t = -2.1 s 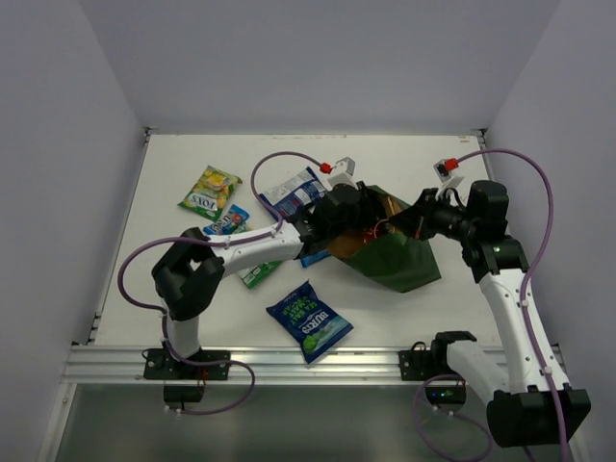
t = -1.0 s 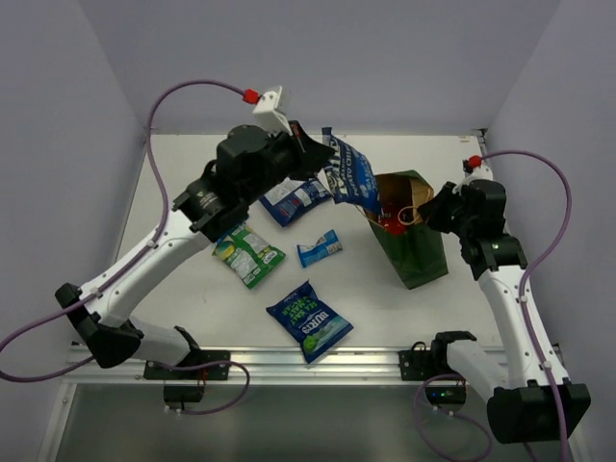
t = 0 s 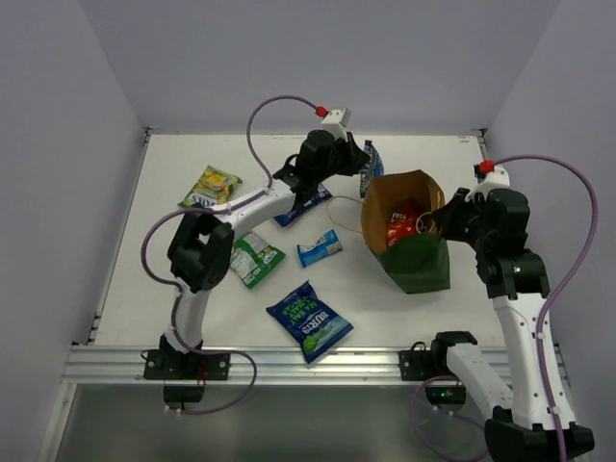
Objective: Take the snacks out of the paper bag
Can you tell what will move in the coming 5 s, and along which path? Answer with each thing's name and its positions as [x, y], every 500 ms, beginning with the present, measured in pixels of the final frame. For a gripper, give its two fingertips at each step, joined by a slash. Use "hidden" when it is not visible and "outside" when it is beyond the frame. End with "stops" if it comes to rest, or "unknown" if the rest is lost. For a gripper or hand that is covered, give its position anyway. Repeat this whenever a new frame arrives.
green paper bag: [408, 231] [407, 229] [403, 230] [398, 236] [398, 238] [399, 240] [405, 241] [415, 246] [419, 245] [426, 240] [441, 240]
blue Kettle chips bag: [372, 170] [368, 187] stops
red Doritos bag: [405, 232] [400, 235] [396, 237] [404, 235] [404, 239] [404, 240] hidden hidden hidden [390, 226] [349, 213]
robot's left gripper: [368, 157]/[368, 157] [325, 178]/[351, 179] [283, 162]/[315, 173] [288, 197]/[315, 208] [355, 227]/[377, 230] [370, 242]/[392, 243] [383, 244]/[409, 245] [396, 246]/[413, 245] [402, 248]/[402, 248] [392, 236]/[392, 236] [355, 209]/[355, 209]
robot's right gripper: [435, 212]/[435, 212] [435, 212]/[435, 212] [433, 196]/[433, 196] [410, 217]/[410, 217] [403, 222]/[403, 222] [396, 224]/[396, 224] [399, 220]/[399, 220] [392, 222]/[392, 222] [388, 228]/[388, 228] [411, 224]/[411, 224] [429, 227]/[429, 227]

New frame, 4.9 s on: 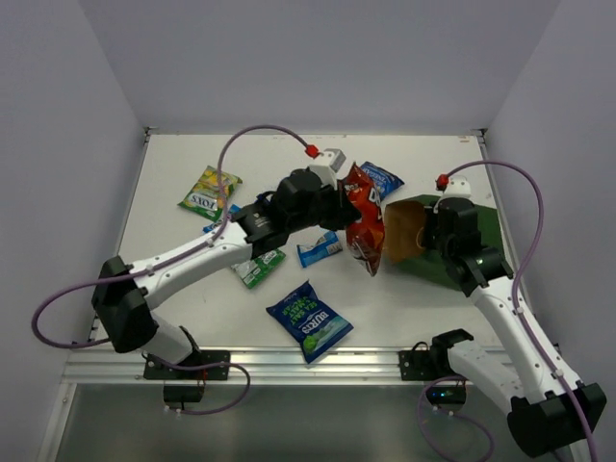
green paper bag: [443, 240] [430, 239] [415, 235] [406, 231] [409, 207] [435, 192] [435, 197] [430, 207] stops
red Doritos bag: [364, 218] [243, 180] [181, 220] [163, 239] stops
robot's left gripper: [360, 213]/[360, 213] [238, 177]/[238, 177] [155, 218]/[155, 218] [124, 247]/[150, 221] [93, 224]/[130, 197] [134, 186]/[177, 175] [145, 184]/[188, 177] [148, 182]/[191, 175] [127, 156]/[175, 149] [66, 152]/[122, 139] [46, 159]/[102, 143]
robot's right gripper: [428, 227]/[428, 227] [428, 223]/[428, 223] [418, 222]/[418, 222] [418, 217]/[418, 217] [439, 194]/[439, 194] [463, 182]/[463, 182] [461, 195]/[462, 196] [460, 185]/[487, 203] [488, 153]/[531, 167] [558, 174]/outside [570, 179]/outside

